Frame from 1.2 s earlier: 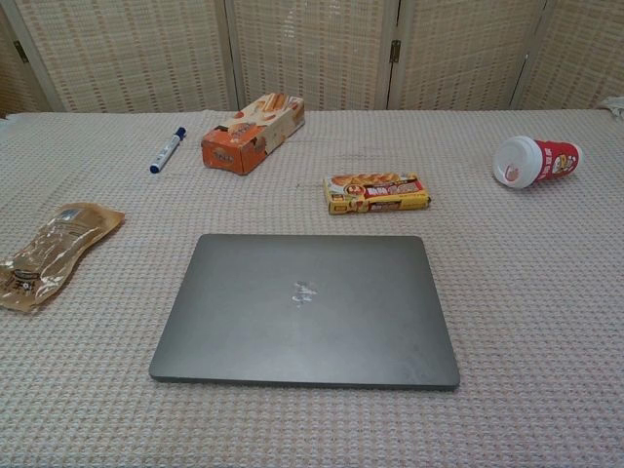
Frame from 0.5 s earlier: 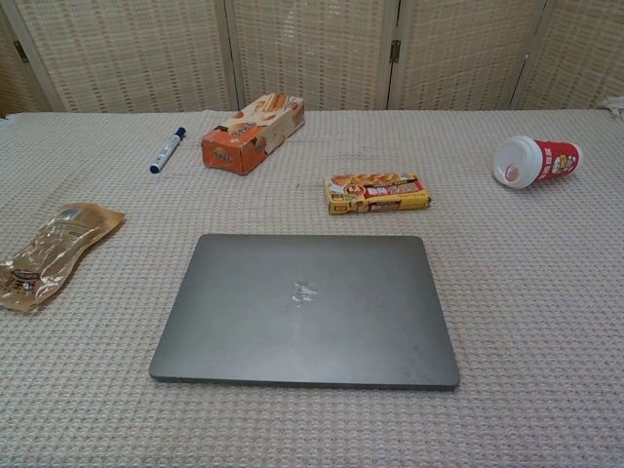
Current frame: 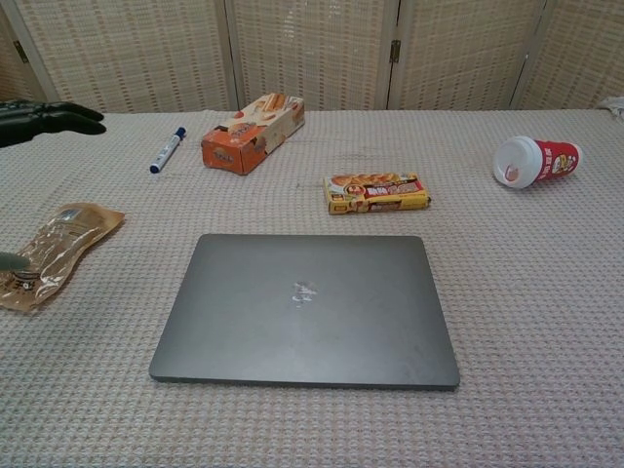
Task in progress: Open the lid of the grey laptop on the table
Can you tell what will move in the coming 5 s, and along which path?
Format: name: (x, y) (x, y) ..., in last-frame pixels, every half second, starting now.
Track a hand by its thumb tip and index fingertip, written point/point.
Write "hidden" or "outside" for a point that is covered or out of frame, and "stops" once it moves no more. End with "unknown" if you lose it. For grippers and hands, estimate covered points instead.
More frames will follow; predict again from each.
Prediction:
grey laptop: (307, 304) (307, 304) (307, 304) (307, 304) (307, 303) (306, 287) (306, 266) (311, 251) (315, 246) (314, 240) (312, 220)
left robot hand: (28, 262)/(104, 130) (175, 329)/(272, 209) (259, 369)/(356, 253) (290, 393)/(379, 281) (295, 395)/(377, 284) (291, 348)/(360, 265) (291, 282)/(347, 224) (304, 208)/(357, 141) (312, 198)/(364, 131) (312, 184)/(363, 118) (298, 137)/(342, 63)
right robot hand: outside outside outside outside outside outside outside (615, 328)/(502, 282) (499, 332)/(413, 303) (439, 325)/(370, 305) (428, 327)/(363, 308)

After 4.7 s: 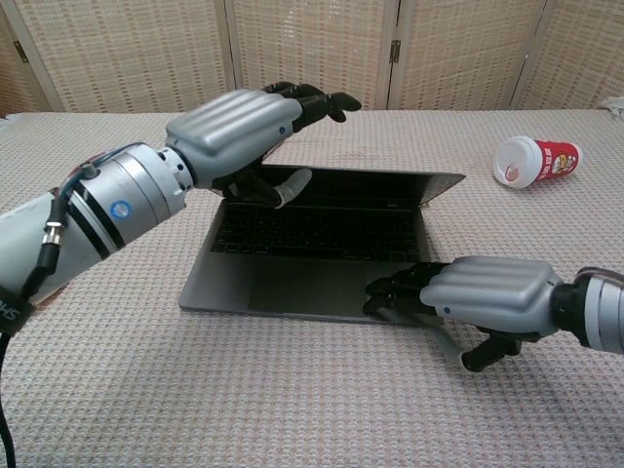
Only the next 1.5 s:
grey laptop: (313, 235) (311, 207) (310, 191) (310, 187)
left robot hand: (310, 172)/(360, 106) (288, 106)/(326, 24) (236, 83)/(259, 7) (192, 81)/(207, 12)

